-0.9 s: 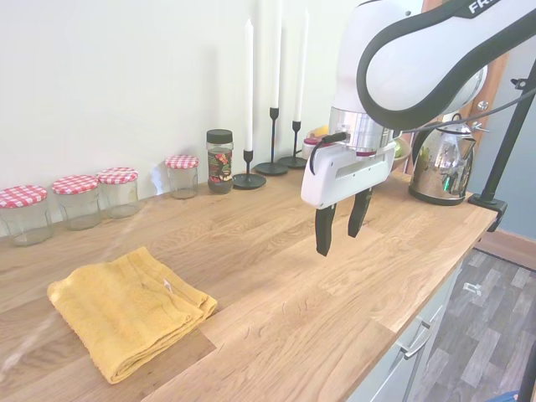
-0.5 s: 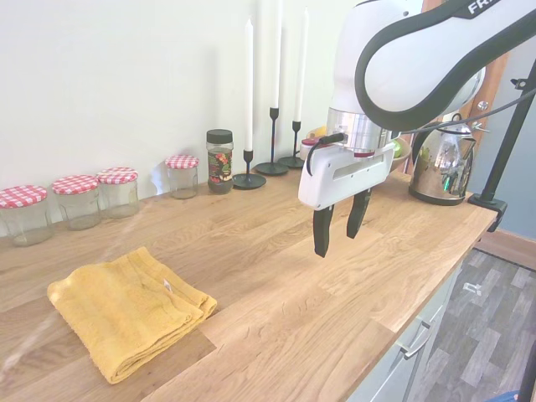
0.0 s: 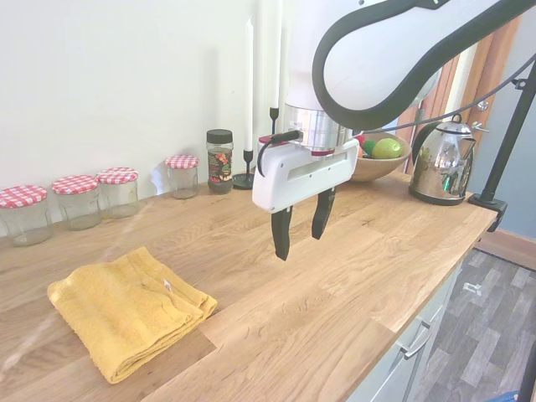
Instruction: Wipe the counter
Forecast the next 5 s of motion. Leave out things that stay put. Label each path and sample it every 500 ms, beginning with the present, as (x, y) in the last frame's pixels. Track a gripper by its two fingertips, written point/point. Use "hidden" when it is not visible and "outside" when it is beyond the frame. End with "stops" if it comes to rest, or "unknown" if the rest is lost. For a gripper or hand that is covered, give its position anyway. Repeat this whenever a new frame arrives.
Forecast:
folded yellow towel: (129, 308) (129, 308) (129, 308) (129, 308) (129, 308) (129, 308) (132, 306) (140, 299) (148, 292) (179, 275) (226, 251)
robot gripper: (282, 259)/(316, 239) (234, 266)/(273, 240) (181, 267)/(225, 239) (160, 285)/(204, 254) (162, 295)/(202, 266) (163, 305)/(199, 278) (167, 309)/(197, 284) (175, 302)/(196, 281) (183, 295)/(196, 278) (212, 278)/(221, 264) (255, 255)/(263, 241)

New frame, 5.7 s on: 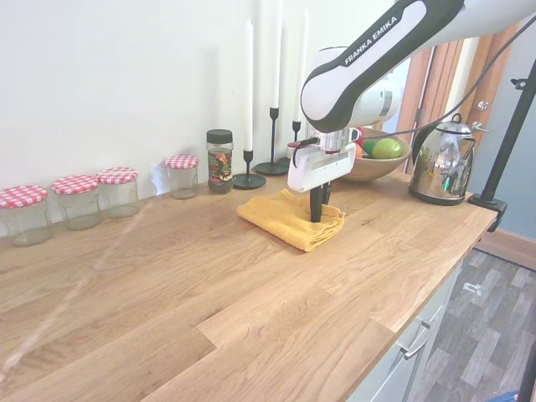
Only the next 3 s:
folded yellow towel: (292, 218) (290, 219) (245, 241) (193, 275) (168, 291) stops
robot gripper: (315, 222)/(322, 210) (312, 223)/(320, 211) (272, 245)/(281, 233) (225, 279)/(235, 264) (202, 294)/(212, 277) (201, 294)/(215, 276) (199, 295)/(219, 274)

